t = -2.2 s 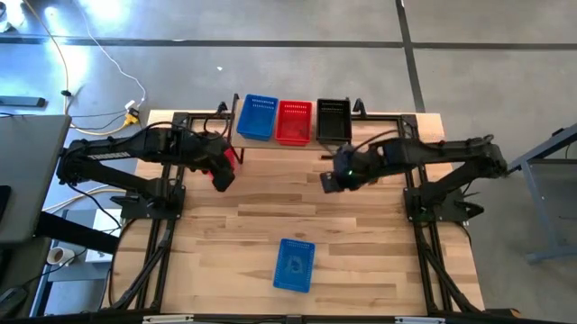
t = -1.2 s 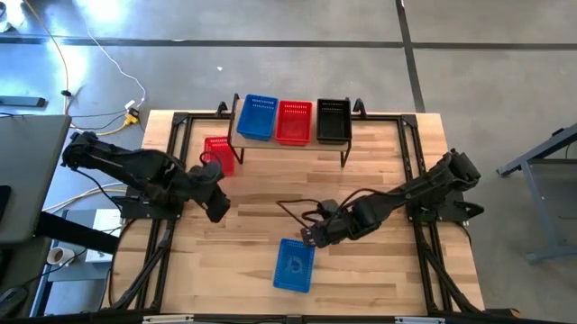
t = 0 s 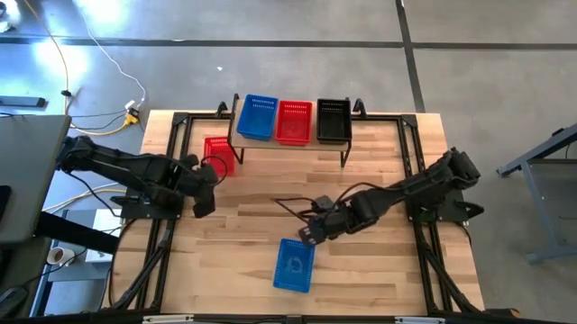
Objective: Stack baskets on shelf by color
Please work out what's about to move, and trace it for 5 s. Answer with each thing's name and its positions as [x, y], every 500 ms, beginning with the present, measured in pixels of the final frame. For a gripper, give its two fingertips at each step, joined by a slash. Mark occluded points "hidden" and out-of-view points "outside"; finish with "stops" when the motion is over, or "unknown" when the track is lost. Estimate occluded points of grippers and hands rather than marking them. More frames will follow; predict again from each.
red plastic basket: [219, 156] [219, 156] [219, 156] [219, 156] [219, 156] [220, 156] [219, 159] [217, 164] [216, 164] [212, 151] [218, 133]
robot's left gripper: [211, 185]/[213, 191] [214, 181]/[215, 188] [218, 173]/[219, 179] [219, 171]/[219, 178] [218, 169]/[219, 176] [218, 171]/[218, 177] [218, 173]/[218, 175] [215, 179]/[215, 179] [213, 182]/[213, 182] [208, 172]/[208, 172] [213, 148]/[213, 148]
robot's right gripper: [311, 235]/[316, 233] [306, 219]/[311, 217] [306, 201]/[310, 199] [313, 175]/[317, 173] [322, 161]/[327, 159] stops

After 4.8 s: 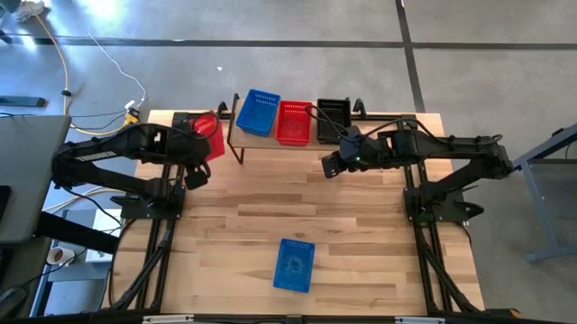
red plastic basket: [206, 138] [236, 126] [266, 113] [288, 108] [293, 111] [294, 113] [294, 115] [294, 122] stops
robot's left gripper: [206, 158]/[206, 158] [227, 139]/[227, 139] [261, 133]/[261, 133] [282, 132]/[282, 133] [287, 136]/[287, 136] [285, 133]/[285, 133] [284, 135]/[284, 137] [284, 131]/[284, 138] [281, 125]/[281, 133] [276, 157]/[275, 165] [283, 154]/[283, 161]
robot's right gripper: [326, 161]/[330, 159] [323, 154]/[327, 152] [310, 136]/[314, 134] [330, 135]/[334, 134] [333, 140]/[338, 139] [334, 142]/[339, 140] [334, 143]/[338, 141] [333, 144]/[338, 142] [333, 145]/[338, 144] [336, 137]/[341, 136] [341, 131]/[345, 129]

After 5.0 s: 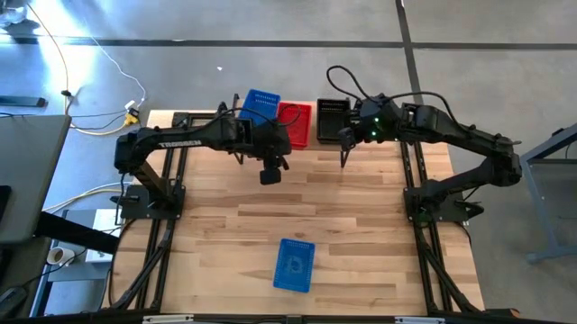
robot's left gripper: [283, 154]/[283, 161] [289, 151]/[289, 158] [295, 144]/[295, 151] [283, 148]/[284, 155] [263, 135]/[263, 143] [247, 127]/[246, 134] [249, 124]/[249, 132] [247, 125]/[247, 132] [249, 132]/[249, 139] stops

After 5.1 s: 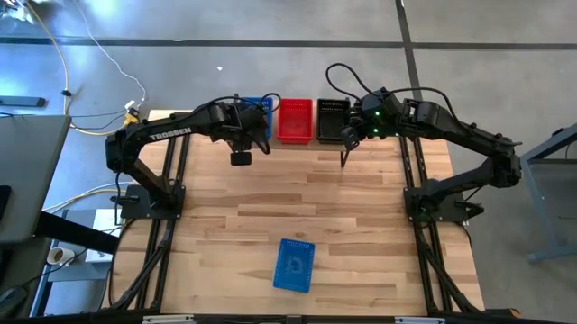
blue plastic basket: [294, 265] [294, 265] [294, 265] [294, 265] [294, 265] [294, 265] [294, 265] [294, 265] [296, 270] [289, 255] [285, 220]
robot's left gripper: [247, 133]/[247, 140] [246, 136]/[247, 143] [241, 140]/[243, 147] [233, 155]/[235, 163] [231, 165]/[233, 173] [231, 166]/[233, 174] [231, 166]/[233, 174] [231, 166]/[233, 174] [231, 166]/[233, 174] [231, 166]/[233, 173] [229, 160]/[235, 170]
robot's right gripper: [343, 128]/[348, 125] [343, 128]/[347, 125] [339, 138]/[343, 136] [336, 178]/[340, 177] [332, 217]/[337, 216] [319, 245]/[328, 243] [310, 257]/[319, 255] [307, 259]/[315, 257] [309, 259]/[310, 259] [299, 241]/[299, 241] [290, 207]/[290, 207]

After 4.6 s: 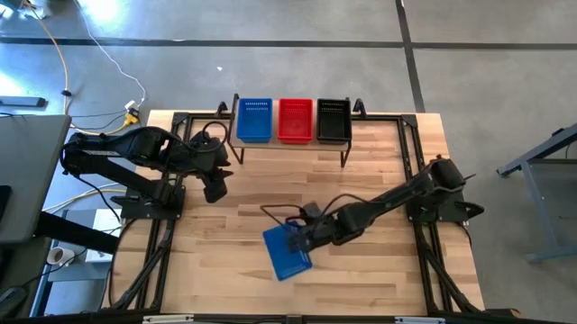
blue plastic basket: [288, 251] [284, 212] [282, 185] [283, 174] [283, 164] [282, 158] [279, 153] [278, 151] [267, 129] [258, 109] [253, 97]
robot's left gripper: [231, 166]/[233, 173] [231, 158]/[237, 167] [242, 157]/[249, 164] [252, 156]/[259, 163] [261, 156]/[269, 163] [262, 153]/[269, 159] [265, 154]/[265, 154] [263, 148]/[263, 148] [260, 127]/[260, 127] [240, 103]/[240, 103] [237, 97]/[237, 97]
robot's right gripper: [296, 236]/[297, 236] [290, 198]/[290, 198] [296, 164]/[296, 164] [299, 148]/[299, 148] [298, 146]/[298, 146] [296, 147]/[296, 147] [293, 145]/[294, 145] [295, 139]/[302, 135] [312, 123]/[320, 117] [326, 123]/[333, 116] [331, 118]/[338, 112]

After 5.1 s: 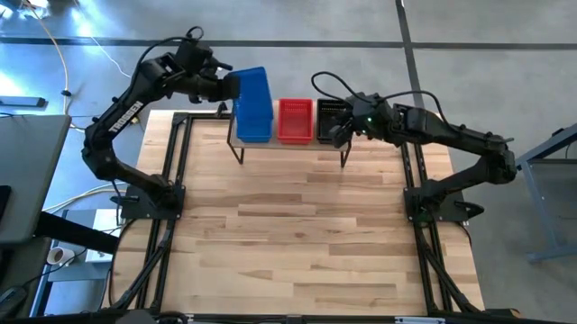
blue plastic basket: [252, 95] [245, 105] [249, 110] [250, 112] [252, 115] stops
robot's left gripper: [237, 96]/[237, 96] [230, 107]/[231, 107] [235, 110]/[235, 110] [236, 111]/[236, 111] [237, 112]/[239, 112] [237, 108]/[241, 107] [235, 104]/[239, 104] [237, 109]/[241, 112] [231, 133]/[233, 137] [227, 164]/[227, 169] [224, 178]/[223, 183]
robot's right gripper: [332, 118]/[339, 112] [335, 117]/[342, 111] [336, 119]/[344, 113] [336, 119]/[344, 113] [337, 118]/[344, 113] [338, 120]/[346, 114] [340, 121]/[347, 115] [336, 129]/[343, 124] [325, 136]/[332, 130] [315, 134]/[321, 128] [317, 143]/[323, 136]

